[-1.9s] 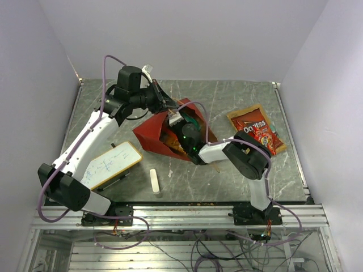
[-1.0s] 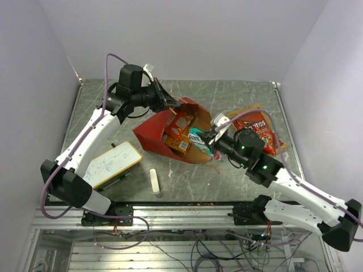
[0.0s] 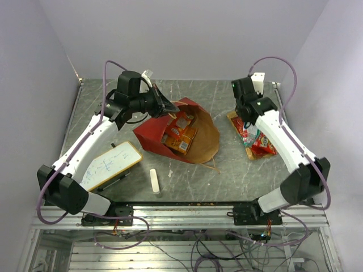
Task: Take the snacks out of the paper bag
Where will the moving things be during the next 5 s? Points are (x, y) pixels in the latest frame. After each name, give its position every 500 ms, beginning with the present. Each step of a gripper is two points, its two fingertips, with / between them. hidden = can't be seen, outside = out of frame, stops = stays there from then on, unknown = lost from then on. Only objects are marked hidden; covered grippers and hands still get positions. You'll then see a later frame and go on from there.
teal candy packet: (250, 133) (252, 128) (254, 122) (251, 127) stops
orange Fox's candy packet: (178, 125) (178, 125) (178, 125) (178, 125) (178, 125) (178, 125) (178, 126) (178, 127) (178, 127) hidden (179, 138)
robot's left gripper: (178, 109)/(178, 109) (178, 106)/(178, 106) (179, 106)/(179, 106) (178, 108)/(178, 108) (178, 112)/(178, 112) (177, 116)/(177, 116) (178, 116)/(178, 116) (178, 116)/(178, 116) (179, 116)/(179, 116) (173, 121)/(173, 121) (175, 123)/(175, 123)
robot's right gripper: (256, 109)/(257, 109) (258, 98)/(259, 99) (264, 107)/(264, 108) (263, 113)/(273, 126) (245, 116)/(262, 128) (218, 134)/(235, 141) (198, 138)/(209, 131) (176, 144)/(183, 132) (169, 132)/(179, 119) (171, 124)/(174, 121) (175, 129)/(176, 128)

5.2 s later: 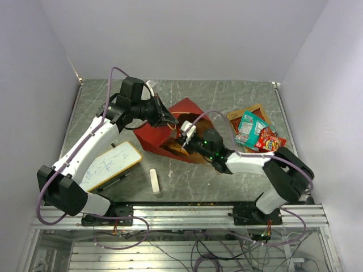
red paper bag: (177, 131) (178, 131) (178, 131) (178, 131) (179, 131) (179, 131) (179, 132) (180, 133) (182, 136) (183, 139) (183, 139)
orange Fox's candy packet: (179, 138) (189, 142) (211, 135) hidden hidden (254, 125) (254, 126) (256, 125) stops
robot's left gripper: (178, 121)/(178, 121) (179, 121)/(179, 121) (178, 124)/(178, 124) (179, 123)/(179, 123) (178, 126)/(178, 126) (179, 124)/(179, 124) (180, 126)/(180, 126) (184, 131)/(184, 131) (188, 149)/(188, 149) (190, 146)/(190, 146) (190, 139)/(190, 139)
robot's right gripper: (176, 140)/(176, 139) (191, 142)/(191, 141) (211, 131)/(212, 131) (252, 120)/(253, 120) (268, 116)/(269, 117) (256, 120)/(258, 120) (247, 116)/(265, 119) (229, 139)/(248, 145) (201, 159)/(218, 152) (183, 180)/(192, 159) (188, 165)/(194, 150)

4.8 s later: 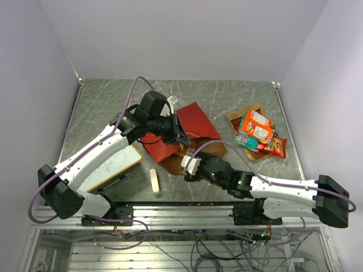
large orange chip bag: (183, 147) (182, 148) (182, 149) (183, 151) (188, 156) (200, 154) (221, 135) (235, 112) (248, 94) (257, 106) (261, 116)
robot's left gripper: (191, 142)/(191, 142) (187, 137)/(187, 137) (185, 132)/(185, 132) (187, 133)/(187, 133) (188, 129)/(188, 129) (187, 128)/(187, 128) (183, 130)/(183, 130) (182, 132)/(182, 132) (183, 129)/(183, 129) (181, 127)/(181, 127) (181, 127)/(181, 127)
robot's right gripper: (187, 167)/(193, 153) (184, 162)/(191, 143) (184, 150)/(189, 138) (187, 148)/(188, 147) (200, 154)/(200, 153) (234, 150)/(234, 149) (258, 128)/(259, 127) (264, 99)/(264, 98) (271, 83)/(272, 82) (271, 102)/(272, 101) (268, 115)/(269, 114)

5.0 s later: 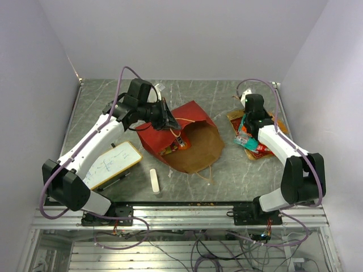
multicoloured Fox's fruit candy packet: (175, 144) (175, 146) (175, 146) (175, 146) (173, 147) (173, 147) (172, 147) (171, 146) (169, 145) (176, 150) (197, 134)
robot's left gripper: (180, 127)/(180, 127) (179, 129)/(179, 129) (179, 128)/(179, 128) (179, 130)/(179, 130) (178, 132)/(178, 132) (178, 130)/(178, 130) (177, 130)/(177, 130) (176, 129)/(176, 129) (169, 124)/(169, 124) (173, 126)/(173, 126) (175, 125)/(175, 125)
robot's right gripper: (267, 116)/(268, 116) (255, 127)/(256, 126) (251, 131)/(258, 128) (227, 130)/(239, 122) (201, 164)/(204, 148) (182, 173)/(181, 157) (174, 162)/(174, 147) (167, 155)/(167, 140) (165, 143)/(165, 142) (181, 154)/(181, 153) (202, 141)/(202, 139)

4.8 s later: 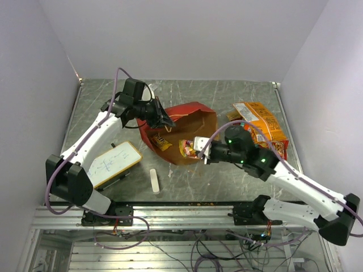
red paper bag: (178, 133) (179, 131) (181, 138) (181, 140) (181, 141) (181, 141) (181, 141) (181, 141) (181, 140) (180, 138) (179, 136)
multicoloured Fox's fruit candy packet: (190, 149) (213, 101) (239, 97) (249, 107) (250, 109) (250, 109) (243, 97) (241, 94) stops
yellow M&M's packet: (161, 142) (162, 142) hidden hidden (165, 148) stops
robot's left gripper: (175, 125)/(175, 125) (175, 125)/(175, 125) (189, 128)/(189, 128) (186, 136)/(186, 136) (183, 137)/(183, 137) (188, 132)/(188, 132) (189, 132)/(189, 132) (187, 131)/(187, 131) (184, 128)/(184, 128) (182, 129)/(182, 129) (180, 129)/(180, 129)
robot's right gripper: (195, 150)/(195, 149) (221, 109)/(222, 108) (253, 97)/(254, 96) (257, 113)/(258, 112) (246, 119)/(257, 113) (230, 132)/(244, 125) (230, 114)/(245, 105) (213, 156)/(219, 137) (176, 180)/(179, 162) (158, 154)/(168, 140) (158, 147)/(169, 137)

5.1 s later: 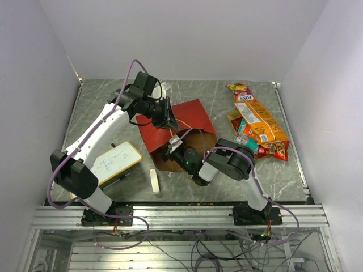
red paper bag: (178, 135) (176, 138) (175, 142) (175, 145) (176, 143) (181, 138) (187, 128) (179, 115) stops
yellow M&M's packet: (164, 147) (163, 146) (162, 147) (161, 148) (163, 149) (181, 138) (196, 112) (224, 83) (258, 87) (263, 126) (261, 130)
robot's left gripper: (180, 129)/(180, 129) (179, 126)/(179, 126) (179, 126)/(179, 126) (179, 126)/(179, 126) (180, 118)/(180, 118) (197, 98)/(197, 98) (173, 79)/(173, 79) (160, 96)/(160, 95) (148, 104)/(158, 92) (141, 108)/(154, 96) (128, 103)/(143, 91)
robot's right gripper: (157, 146)/(169, 136) (161, 152)/(173, 142) (151, 146)/(165, 136) (158, 149)/(161, 147) (166, 154)/(166, 153) (191, 145)/(191, 144) (201, 120)/(201, 119) (224, 77)/(225, 76) (261, 95)/(262, 95) (257, 121)/(258, 121) (255, 122)/(256, 122)

